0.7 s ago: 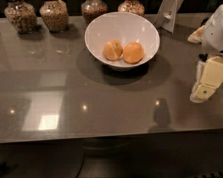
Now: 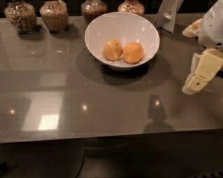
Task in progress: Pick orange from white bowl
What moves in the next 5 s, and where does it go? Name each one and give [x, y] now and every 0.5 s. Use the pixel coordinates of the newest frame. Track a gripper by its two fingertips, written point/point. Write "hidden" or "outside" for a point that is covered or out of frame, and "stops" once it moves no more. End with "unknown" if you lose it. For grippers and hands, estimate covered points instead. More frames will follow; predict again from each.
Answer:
robot gripper: [186, 91]/[184, 33] [174, 77]/[175, 22] [162, 62]/[166, 11] [151, 53]/[158, 4] [144, 54]/[153, 5] [138, 53]/[150, 9] [137, 51]/[149, 18] [133, 55]/[144, 32] [131, 60]/[142, 38] [130, 61]/[140, 41] [129, 62]/[138, 43]

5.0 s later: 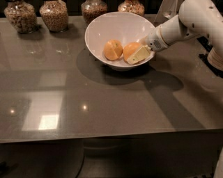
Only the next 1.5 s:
robot gripper: [129, 62]/[138, 43] [130, 61]/[137, 44] [128, 61]/[135, 44] [125, 61]/[133, 44]

